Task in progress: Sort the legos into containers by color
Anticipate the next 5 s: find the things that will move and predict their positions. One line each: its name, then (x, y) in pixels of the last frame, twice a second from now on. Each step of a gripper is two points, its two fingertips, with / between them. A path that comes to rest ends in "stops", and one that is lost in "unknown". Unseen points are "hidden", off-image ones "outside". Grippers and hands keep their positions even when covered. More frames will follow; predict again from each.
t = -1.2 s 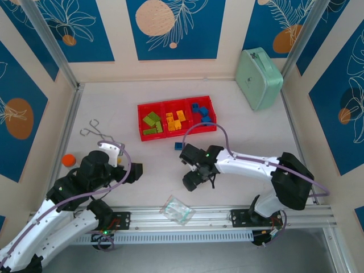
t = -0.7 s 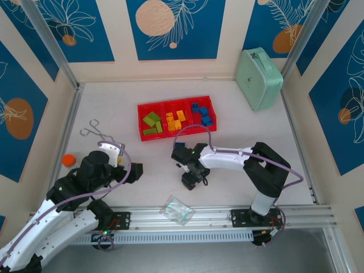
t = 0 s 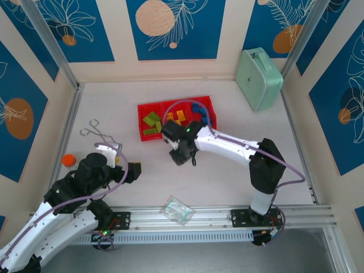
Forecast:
blue lego brick: hidden (180, 146) (180, 146) (180, 146) (180, 146) hidden hidden hidden (198, 114) stops
robot's left gripper: (120, 159)/(140, 163) (119, 158)/(139, 163) (119, 158)/(139, 162) (117, 158)/(138, 162) (115, 158)/(136, 161) (115, 159)/(136, 162) (115, 159)/(136, 162) (117, 159)/(138, 163) (117, 159)/(138, 162) (107, 151)/(130, 153) (95, 148)/(116, 146)
robot's right gripper: (181, 160)/(185, 156) (176, 119)/(181, 117) (172, 110)/(188, 106) (178, 137)/(197, 135) (172, 141)/(190, 142) (177, 145)/(188, 145) (185, 138)/(194, 138) (199, 104)/(207, 105) (190, 110)/(206, 113) (213, 131)/(232, 128) (227, 140)/(246, 138)

